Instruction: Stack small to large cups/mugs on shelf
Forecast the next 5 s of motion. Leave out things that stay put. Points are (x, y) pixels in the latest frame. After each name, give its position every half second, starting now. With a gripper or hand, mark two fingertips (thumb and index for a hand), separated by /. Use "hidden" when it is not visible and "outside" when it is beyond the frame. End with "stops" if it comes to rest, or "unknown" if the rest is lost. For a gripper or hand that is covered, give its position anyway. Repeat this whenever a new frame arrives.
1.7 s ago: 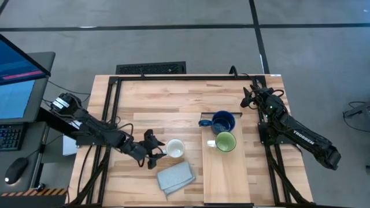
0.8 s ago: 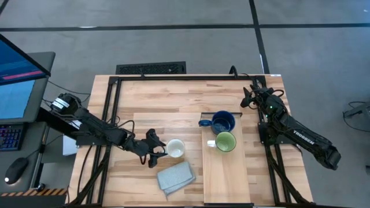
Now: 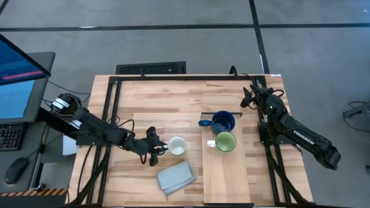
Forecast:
white mug: (176, 146) (177, 144) (177, 142) (178, 140) (181, 141) (183, 144) (186, 154) (194, 157) (205, 161) (221, 169) (228, 171)
robot's left gripper: (168, 145)/(168, 149) (169, 143)/(169, 146) (169, 144)/(169, 146) (169, 141)/(169, 143) (173, 143)/(173, 144) (174, 144)/(174, 146) (173, 155)/(173, 157) (179, 156)/(178, 158) (195, 160)/(194, 163) (213, 171)/(213, 173) (215, 167)/(215, 170)

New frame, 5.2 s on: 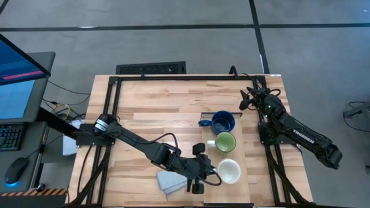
robot's left gripper: (215, 169)/(215, 171) (215, 167)/(215, 172) (215, 170)/(215, 178) (211, 164)/(211, 172) (189, 118)/(191, 125) (148, 73)/(154, 78) (118, 73)/(125, 75) (110, 74)/(117, 74) (113, 69)/(119, 68) (107, 61)/(113, 59) (129, 36)/(134, 36)
robot's right gripper: (240, 91)/(247, 88) (240, 91)/(246, 88) (240, 91)/(246, 88) (240, 91)/(246, 88) (240, 91)/(246, 88) (242, 86)/(249, 83) (249, 79)/(257, 76) (259, 74)/(267, 73) stops

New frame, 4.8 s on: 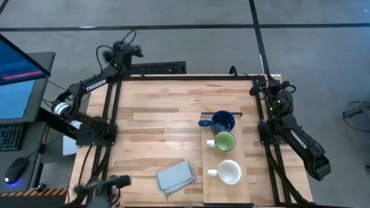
hand on the left: (116, 191)/(106, 187) (116, 182)/(106, 179) (118, 178)/(108, 173) (121, 195)/(112, 191) outside outside outside outside outside outside outside
robot's left gripper: (114, 47)/(120, 45) (130, 43)/(135, 44) (127, 45)/(132, 45) (129, 53)/(134, 53) (131, 59)/(135, 60) (131, 64)/(135, 66) (131, 73)/(134, 76) (130, 80)/(134, 83) (125, 85)/(129, 87) stops

